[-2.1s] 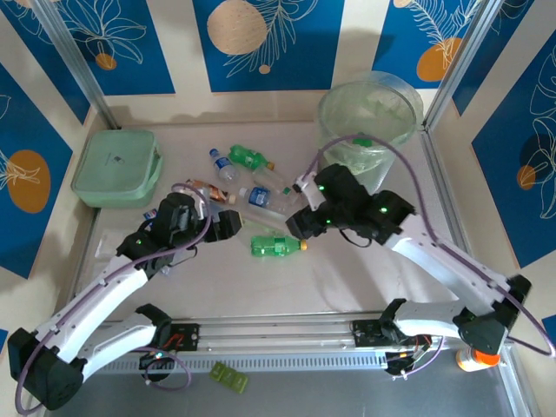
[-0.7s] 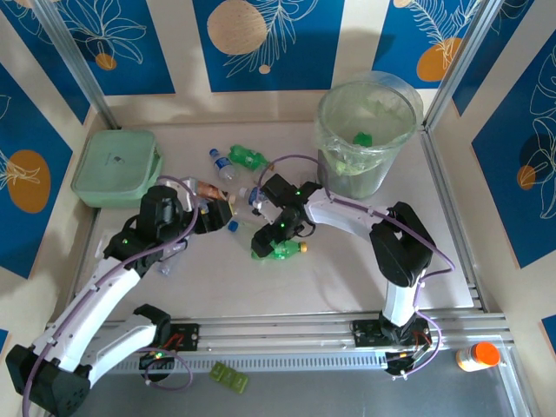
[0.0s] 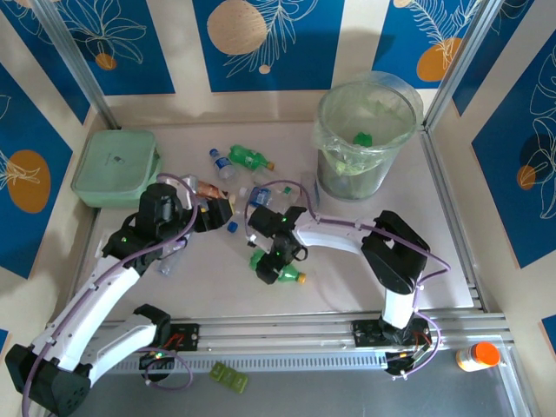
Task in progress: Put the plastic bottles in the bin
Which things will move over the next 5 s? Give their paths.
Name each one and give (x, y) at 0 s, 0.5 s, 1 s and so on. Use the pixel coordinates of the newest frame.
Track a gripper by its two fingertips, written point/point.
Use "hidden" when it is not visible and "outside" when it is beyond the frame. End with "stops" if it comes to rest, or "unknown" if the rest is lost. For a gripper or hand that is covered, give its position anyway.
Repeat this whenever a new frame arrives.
green bottle with yellow cap: (276, 268) (278, 270) (280, 222) (351, 125) (372, 85) (356, 118) (351, 134) (347, 139) (346, 140) hidden (346, 140)
robot's left gripper: (205, 210)/(229, 205) (204, 209)/(229, 204) (202, 192)/(227, 191) (212, 193)/(237, 195) (226, 197)/(251, 200) (228, 198)/(253, 201) (227, 198)/(253, 201) (224, 196)/(250, 199) (208, 196)/(238, 195) (159, 215)/(191, 202) (152, 240)/(181, 227)
robot's right gripper: (270, 276)/(285, 256) (274, 273)/(283, 259) (276, 222)/(289, 211) (348, 117)/(364, 118) (364, 84)/(379, 87) (349, 121)/(361, 125) (335, 141)/(351, 146) (341, 125)/(361, 130) (345, 103)/(360, 105) (312, 160)/(327, 156) (301, 190)/(319, 184)

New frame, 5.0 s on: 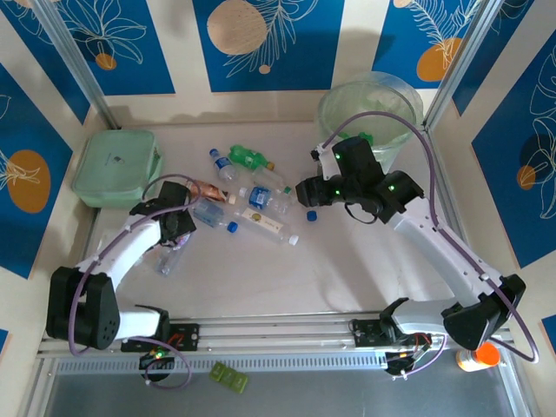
clear bottle with pink label and white cap: (175, 248) (180, 248) (186, 246) (190, 232) (221, 207) (254, 198) (268, 200) (292, 174) (327, 130) (363, 86) (367, 97)
robot's left gripper: (151, 240)/(181, 227) (166, 250)/(193, 236) (178, 257)/(197, 246) (184, 247)/(198, 239) (223, 204)/(234, 204) (263, 201)/(264, 210) (278, 205)/(275, 215) (280, 204)/(275, 218) (232, 183)/(252, 202) (228, 197)/(254, 213) (224, 198)/(251, 214)
robot's right gripper: (301, 190)/(319, 184) (300, 191)/(317, 184) (298, 191)/(315, 185) (299, 184)/(316, 180) (280, 189)/(300, 181) (272, 194)/(282, 178) (258, 195)/(263, 184) (262, 193)/(265, 185) (313, 143)/(324, 140) (358, 75)/(373, 77) (358, 89)/(373, 89)

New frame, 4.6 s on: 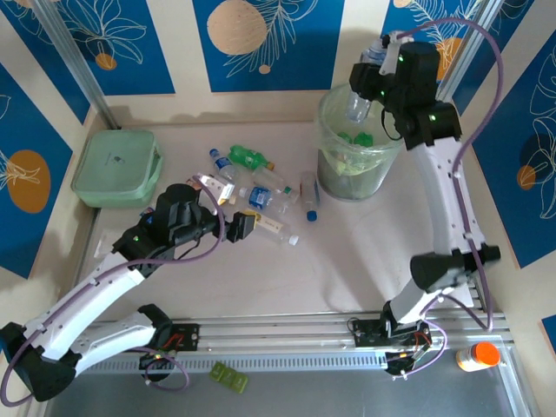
clear bottle with pink label and white cap: (367, 80) (367, 102) (366, 123) (370, 135) stops
robot's left gripper: (228, 197)/(254, 214) (223, 198)/(251, 214) (221, 197)/(249, 212) (220, 196)/(248, 211) (217, 195)/(246, 209) (196, 196)/(230, 200) (178, 214)/(206, 196) (189, 220)/(211, 201) (194, 227)/(211, 211) (195, 224)/(208, 211) (192, 201)/(206, 188)
robot's right gripper: (359, 71)/(373, 72) (358, 94)/(373, 93) (362, 122)/(377, 120) (362, 142)/(383, 139) (357, 124)/(381, 122) (319, 127)/(346, 120) (316, 201)/(340, 193) (331, 208)/(356, 202) (331, 215)/(356, 208) (333, 213)/(358, 207) (333, 210)/(358, 203)

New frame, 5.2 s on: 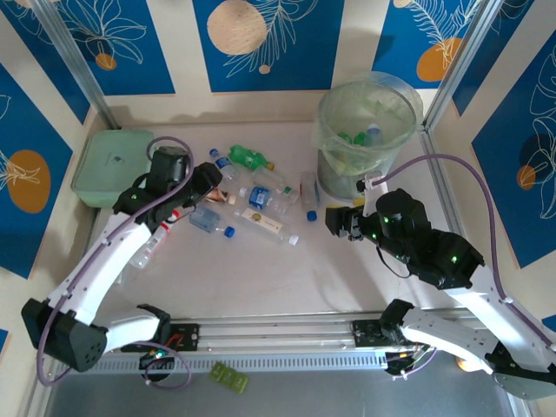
clear bottle with blue label and blue cap: (209, 221) (209, 221) (209, 221) (209, 221) (208, 222) (206, 218) (217, 190) (255, 178) (286, 188) (293, 190) (298, 190)
robot's left gripper: (204, 186)/(217, 175) (252, 160)/(258, 159) (275, 166)/(277, 171) (187, 223)/(210, 200) (195, 232)/(212, 214) (196, 222)/(208, 209) (210, 189)/(219, 180) (259, 170)/(263, 170) (292, 182)/(290, 187) (299, 184)/(296, 189) (301, 182)/(296, 191)
robot's right gripper: (330, 207)/(355, 201) (323, 199)/(344, 196) (304, 195)/(318, 189) (308, 201)/(330, 203) (320, 200)/(342, 204) (324, 201)/(346, 205) (324, 203)/(346, 206) (323, 197)/(343, 199) (312, 168)/(324, 168) (293, 171)/(300, 165) (295, 170)/(299, 167)

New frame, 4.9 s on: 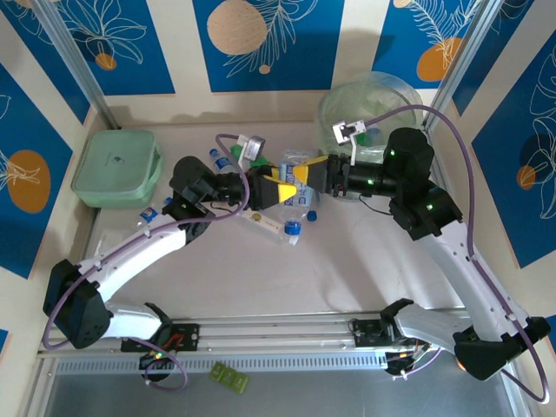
clear bottle with blue label and blue cap: (296, 191) (306, 187) (322, 164) (340, 140) (357, 116) (355, 129) (352, 142) stops
robot's left gripper: (300, 182)/(296, 190) (254, 164)/(269, 181) (215, 171)/(244, 185) (221, 186)/(248, 199) (219, 184)/(247, 197) (213, 182)/(244, 195) (199, 181)/(234, 189) (180, 198)/(214, 188) (209, 224)/(236, 205) (231, 223)/(252, 204) (237, 227)/(254, 211)
robot's right gripper: (295, 169)/(298, 166) (309, 163)/(313, 161) (343, 113)/(350, 115) (376, 74)/(386, 78) (358, 104)/(367, 108) (343, 128)/(355, 133) (348, 105)/(371, 112) (326, 153)/(353, 152) (331, 202)/(357, 198) (346, 212)/(372, 208) (345, 213)/(371, 210)

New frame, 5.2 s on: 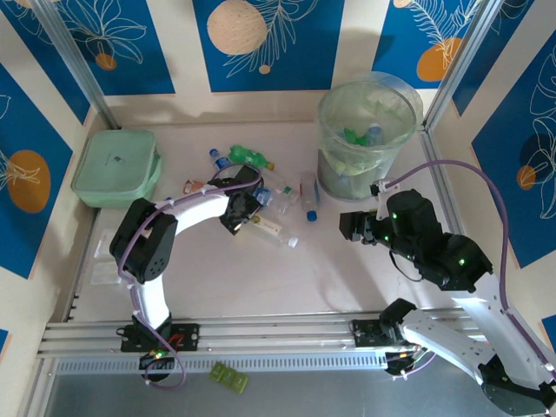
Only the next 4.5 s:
square clear bottle with cream label and white cap: (265, 228) (263, 230) (273, 211) (289, 197) (288, 202) (287, 203) (303, 186) (341, 127) (365, 86) (360, 112)
robot's left gripper: (238, 227)/(253, 212) (240, 223)/(252, 212) (252, 196)/(264, 188) (282, 167)/(281, 167) (284, 169)/(278, 170) (283, 169)/(277, 171) (268, 167)/(271, 171) (219, 171)/(241, 179) (226, 194)/(246, 202) (227, 196)/(247, 204)
robot's right gripper: (345, 215)/(371, 211) (345, 216)/(371, 213) (332, 216)/(354, 211) (306, 199)/(323, 196) (287, 196)/(294, 196) (285, 198)/(288, 198) (292, 195)/(296, 195) (332, 135)/(347, 133) (359, 80)/(376, 80) (355, 117)/(370, 117)

